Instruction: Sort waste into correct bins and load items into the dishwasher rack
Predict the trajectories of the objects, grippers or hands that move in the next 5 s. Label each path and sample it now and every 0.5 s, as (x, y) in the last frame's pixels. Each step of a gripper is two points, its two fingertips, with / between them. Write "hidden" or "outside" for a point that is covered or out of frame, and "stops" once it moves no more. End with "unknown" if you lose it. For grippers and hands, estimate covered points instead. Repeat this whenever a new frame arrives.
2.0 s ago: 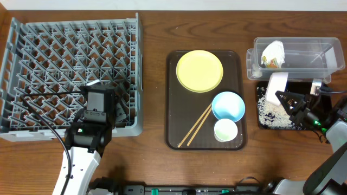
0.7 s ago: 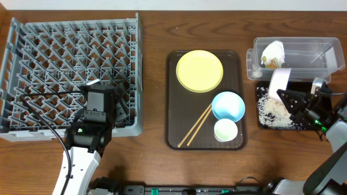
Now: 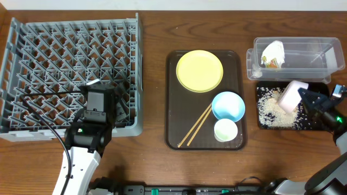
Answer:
pale pink bowl: (293, 96) (294, 95) (288, 87) (282, 79) (275, 71) (235, 64) (231, 57) (213, 61) (192, 88) (184, 104) (183, 106)
robot's right gripper: (300, 90)/(300, 90) (302, 88)/(302, 88) (304, 87)/(304, 87) (303, 86)/(303, 86) (276, 71)/(276, 71) (239, 69)/(239, 69) (236, 52)/(236, 52) (208, 65)/(208, 65) (185, 102)/(185, 102) (175, 114)/(175, 114) (174, 116)/(178, 112)

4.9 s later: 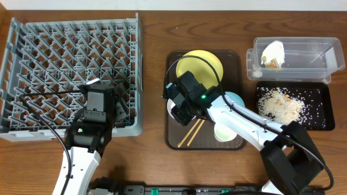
white cup: (226, 131) (226, 131) (228, 132) (230, 133) (210, 115) (203, 76) (190, 77) (186, 79) (184, 79) (181, 79) (181, 79)
robot's left gripper: (101, 107)/(118, 100) (101, 107)/(118, 100) (101, 107)/(118, 100) (101, 107)/(118, 100) (108, 105)/(116, 102) (131, 89)/(147, 85) (161, 86)/(164, 83) (165, 91)/(166, 86) (176, 87)/(177, 83) (182, 87)/(184, 85) (182, 86)/(183, 85)
robot's right gripper: (174, 116)/(178, 112) (197, 108)/(204, 104) (215, 130)/(223, 128) (219, 139)/(219, 139) (201, 116)/(201, 116) (203, 79)/(203, 79) (196, 81)/(196, 81) (193, 83)/(193, 83) (191, 84)/(191, 84) (187, 86)/(187, 86) (187, 86)/(187, 86)

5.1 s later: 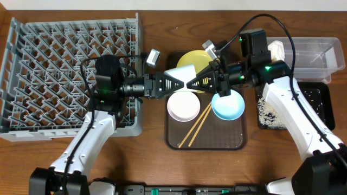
white cup: (181, 79) (181, 79) (180, 76) (178, 73) (158, 64) (132, 51) (97, 73) (88, 91) (92, 102) (94, 104) (95, 105)
robot's left gripper: (182, 86)/(183, 84) (182, 84)/(184, 82) (181, 81)/(183, 80) (178, 79)/(183, 79) (153, 71)/(163, 69) (124, 60)/(139, 58) (86, 86)/(103, 80) (74, 101)/(91, 95) (82, 109)/(99, 103) (81, 110)/(101, 102) (89, 103)/(105, 97)
robot's right gripper: (187, 85)/(187, 85) (187, 85)/(187, 85) (187, 87)/(186, 84) (190, 83)/(192, 78) (213, 79)/(219, 77) (218, 80)/(225, 79) (221, 83)/(227, 82) (221, 85)/(227, 84) stops

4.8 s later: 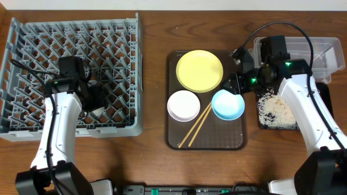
pale pink bowl: (183, 106) (183, 106) (183, 106) (183, 106) (183, 106) (183, 106) (183, 106) (183, 106) (183, 106) (181, 99) (153, 77)
white cup: (95, 105) (95, 105) (97, 105) (99, 105) (100, 105) stops
grey dishwasher rack: (72, 78) (72, 78) (74, 80) (75, 81) (76, 83) stops
robot's left gripper: (81, 109)/(101, 101) (112, 99)/(123, 96) (122, 105)/(129, 104) (131, 118)/(138, 118) (130, 124)/(140, 123) (129, 117)/(143, 117) (139, 85)/(154, 85) (160, 100)/(173, 102) (164, 103)/(171, 104) (169, 104)/(170, 104) (140, 71)/(141, 71)

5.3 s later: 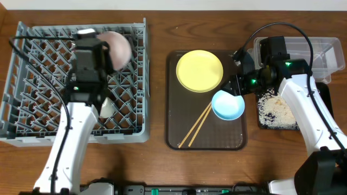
pale pink bowl: (113, 50) (99, 36) (94, 34) (89, 32) (83, 30) (91, 35) (98, 40) (105, 43) stops
robot's left gripper: (92, 54)/(93, 54) (79, 36)/(79, 36) (71, 27)/(71, 27) (74, 26)/(75, 26) (76, 27)/(76, 27) (79, 31)/(80, 32) (94, 37)/(96, 38) (107, 51)/(111, 53) (111, 55)/(119, 57) (165, 74)/(177, 79) (201, 86)/(213, 92)
robot's right gripper: (222, 88)/(229, 87) (222, 88)/(229, 87) (222, 89)/(229, 88) (222, 90)/(229, 89) (222, 90)/(229, 89) (222, 90)/(229, 89) (222, 91)/(229, 90) (222, 91)/(229, 90) (222, 91)/(230, 90) (253, 87)/(270, 90) (281, 84)/(301, 92)

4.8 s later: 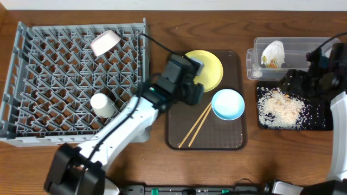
light blue bowl: (228, 105) (228, 105) (226, 107) (207, 94) (150, 63) (75, 50) hidden (76, 60) (77, 61) (77, 63) (86, 63)
robot's left gripper: (191, 84)/(203, 90) (206, 93)/(217, 99) (213, 104)/(215, 105) (206, 92)/(206, 92) (116, 49)/(117, 49) (45, 47)/(46, 47) (52, 51)/(52, 51) (66, 51)/(67, 51) (65, 52)/(65, 52) (70, 55)/(70, 56) (81, 56)/(81, 56)

